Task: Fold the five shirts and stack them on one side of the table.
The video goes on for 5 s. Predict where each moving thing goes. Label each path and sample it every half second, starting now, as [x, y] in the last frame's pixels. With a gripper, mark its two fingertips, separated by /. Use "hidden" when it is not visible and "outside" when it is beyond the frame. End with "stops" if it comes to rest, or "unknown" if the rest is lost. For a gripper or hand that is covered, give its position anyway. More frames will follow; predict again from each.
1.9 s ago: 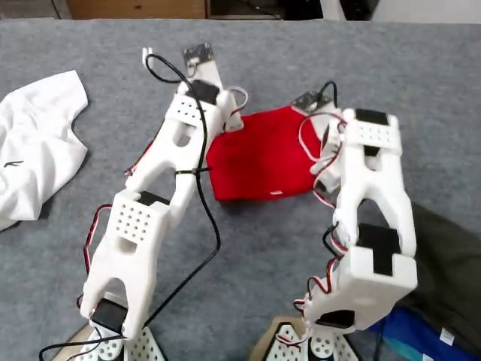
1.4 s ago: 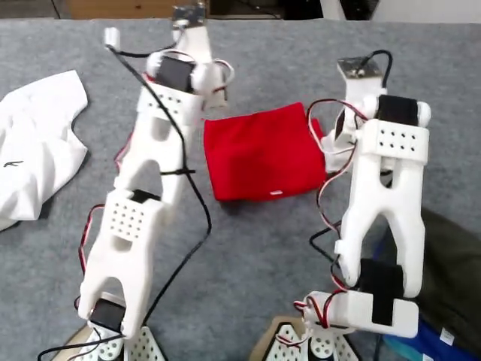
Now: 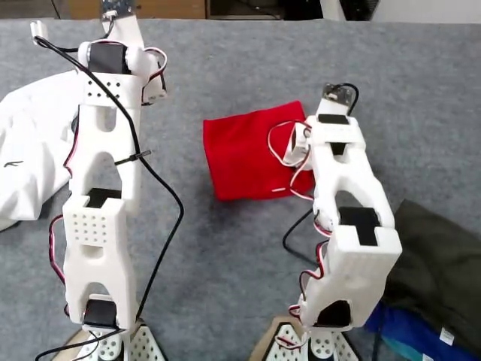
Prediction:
red shirt: [264, 153] [277, 146] [355, 198] [434, 249] [453, 268] [453, 272] stops
white printed shirt: [30, 149] [30, 149] [30, 149] [30, 149] [30, 149] [30, 149] [30, 149] [30, 149] [27, 153] [48, 164] [122, 195]
left gripper: [144, 116]/[125, 114] [144, 116]/[125, 114] [136, 113]/[116, 112] [129, 110]/[108, 110] [110, 107]/[88, 108] [78, 102]/[53, 109] outside outside outside outside [189, 192]/[182, 190]
right gripper: [316, 157]/[323, 159] [333, 138]/[340, 141] [400, 216]/[404, 220] [468, 293]/[468, 300] outside outside outside outside outside outside outside

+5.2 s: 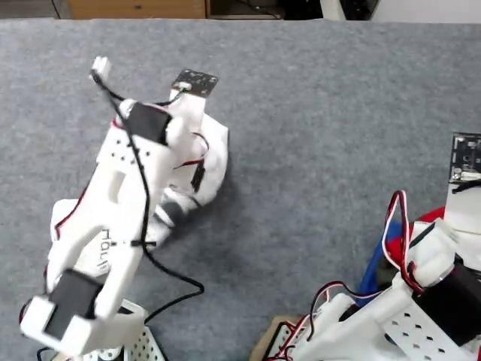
white printed shirt: [152, 207] [152, 205] [152, 205] [151, 205] [150, 205] [151, 205] [151, 205] [156, 197] [164, 185] [168, 189] [171, 193]
left gripper: [189, 192]/[182, 190] [116, 175]/[79, 184] [49, 195]/[18, 216] [56, 214]/[36, 233] [51, 235]/[44, 241] [52, 234]/[46, 240] [49, 234]/[44, 239] [54, 217]/[41, 231] [64, 190]/[39, 218] [78, 186]/[56, 210] [93, 182]/[72, 202]
right gripper: outside [410, 186]/[437, 181] [278, 135]/[309, 123] [180, 136]/[205, 122] [157, 160]/[177, 146] [160, 159]/[167, 154] [170, 142]/[178, 137] [182, 107]/[190, 102] [194, 59]/[203, 53] [214, 86]/[223, 82] [234, 114]/[242, 111]

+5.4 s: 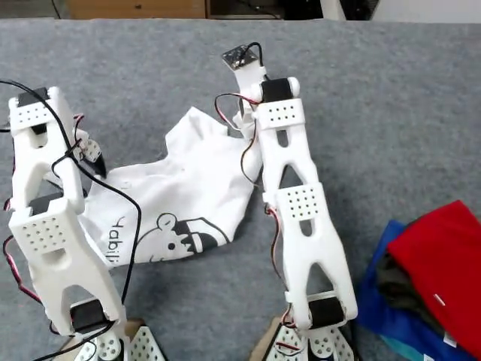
white printed shirt: [174, 196] [174, 196] [174, 196] [173, 195] [171, 194] [169, 193] [175, 152] [184, 102] [214, 207] [197, 174] [185, 162]
left gripper: [104, 178]/[86, 196] [104, 178]/[87, 193] [104, 178]/[89, 191] [98, 173]/[86, 183] [90, 165]/[80, 172] [81, 157]/[73, 160] outside outside [12, 180]/[9, 188] [54, 113]/[49, 120] [59, 91]/[53, 98]
right gripper: [250, 136]/[258, 134] [250, 136]/[258, 134] [250, 136]/[258, 134] [250, 134]/[258, 132] [251, 131]/[258, 129] [251, 128]/[258, 126] [303, 75]/[319, 73] [368, 9]/[394, 8] [398, 75]/[427, 71] [281, 14]/[295, 11] [272, 32]/[283, 28]

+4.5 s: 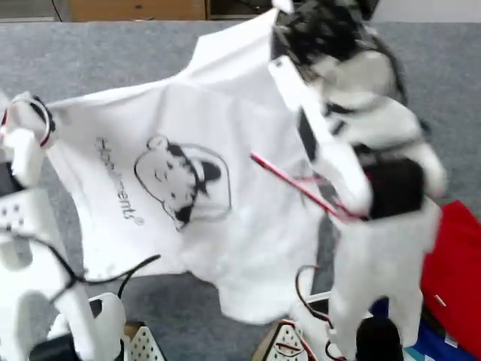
white printed shirt: [197, 174] [185, 162] [186, 186] [192, 207] [199, 216] [201, 220] [201, 222] [202, 223] [203, 222] [201, 219] [199, 216]
left gripper: [54, 113]/[49, 120] [59, 91]/[53, 98] [71, 113]/[65, 118] [86, 160]/[79, 165] [99, 209]/[92, 213] [108, 231]/[97, 236] [100, 223]/[82, 234] [97, 197]/[69, 215] [111, 204]/[89, 213] [91, 204]/[80, 207] [79, 190]/[67, 196]
right gripper: [281, 14]/[295, 11] [272, 32]/[283, 28] [280, 90]/[289, 86] [285, 149]/[295, 143] [290, 197]/[301, 189] [290, 221]/[306, 212] [289, 226]/[309, 210] [287, 205]/[308, 184] [284, 178]/[304, 168] [288, 161]/[299, 157] [288, 157]/[301, 150]

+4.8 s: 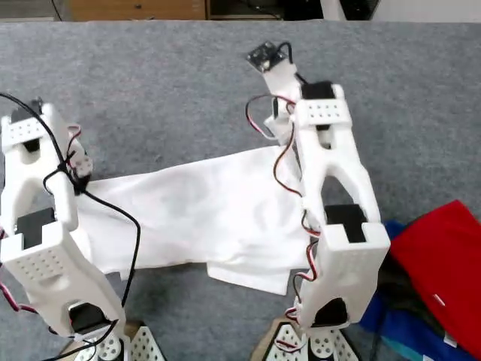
white printed shirt: [199, 216] [199, 216] [199, 216] [199, 216] [199, 211] [197, 202] stops
left gripper: [82, 193]/[73, 197] [74, 187]/[59, 196] [79, 190]/[66, 197] [83, 194]/[73, 199] [84, 190]/[76, 195] [78, 177]/[70, 182] [76, 177]/[57, 185] [83, 202]/[57, 208] [96, 225]/[72, 230] [108, 249]/[87, 253] [106, 248]/[85, 252]
right gripper: [290, 150]/[299, 147] [284, 167]/[304, 156] [280, 166]/[296, 157] [276, 164]/[287, 157] [273, 157]/[282, 152] [272, 141]/[281, 136] [280, 146]/[299, 135] [275, 190]/[293, 168] [262, 212]/[280, 190] [250, 235]/[266, 212] [249, 233]/[263, 214]

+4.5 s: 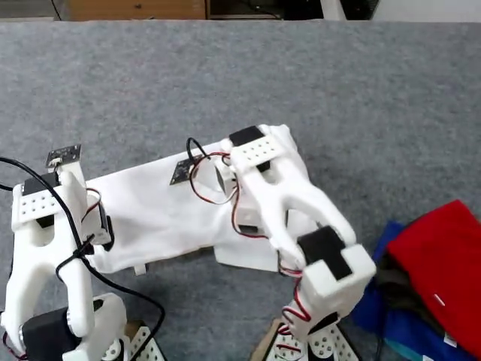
white printed shirt: [197, 202] [197, 202] [197, 203] [197, 204] [197, 204] [197, 204] [197, 205] [196, 203] [192, 193] stops
left gripper: [108, 249]/[87, 253] [106, 248]/[85, 252] [103, 246]/[84, 251] [101, 245]/[82, 250] [101, 245]/[82, 250] [101, 245]/[82, 250] [97, 230]/[79, 235] [90, 213]/[75, 218] [77, 192]/[69, 196] [72, 197]/[63, 201] [60, 193]/[50, 198]
right gripper: [250, 235]/[266, 212] [249, 233]/[263, 214] [248, 231]/[260, 215] [247, 229]/[257, 217] [248, 247]/[263, 226] [243, 259]/[253, 248] [253, 204]/[262, 197] [259, 161]/[267, 156] [254, 147]/[262, 142] [256, 148]/[271, 135] [262, 151]/[280, 135]

